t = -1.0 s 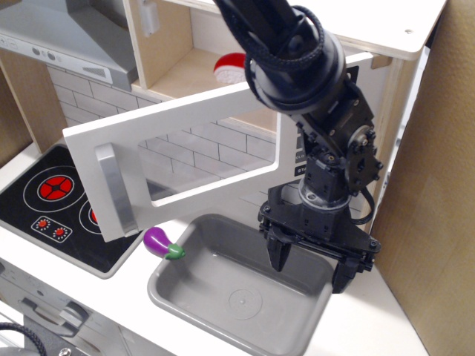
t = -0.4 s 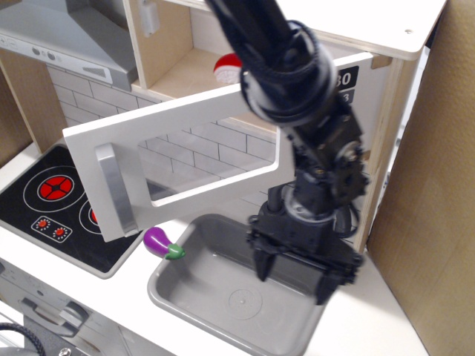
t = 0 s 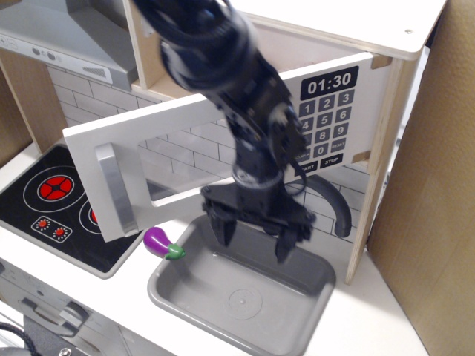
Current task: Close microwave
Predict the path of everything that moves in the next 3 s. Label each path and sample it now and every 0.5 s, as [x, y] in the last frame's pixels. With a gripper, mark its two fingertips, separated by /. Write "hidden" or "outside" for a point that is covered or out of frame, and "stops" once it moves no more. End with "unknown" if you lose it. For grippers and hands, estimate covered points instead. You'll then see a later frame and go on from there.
white microwave door: [230, 145] [231, 123] [232, 102] [241, 86] [251, 76] stops
black robot gripper: [225, 245]/[281, 263] [214, 204]/[269, 219] [203, 163]/[257, 175] [210, 140]/[262, 148] [214, 127]/[264, 134] [209, 132]/[259, 139] [201, 146]/[252, 155]

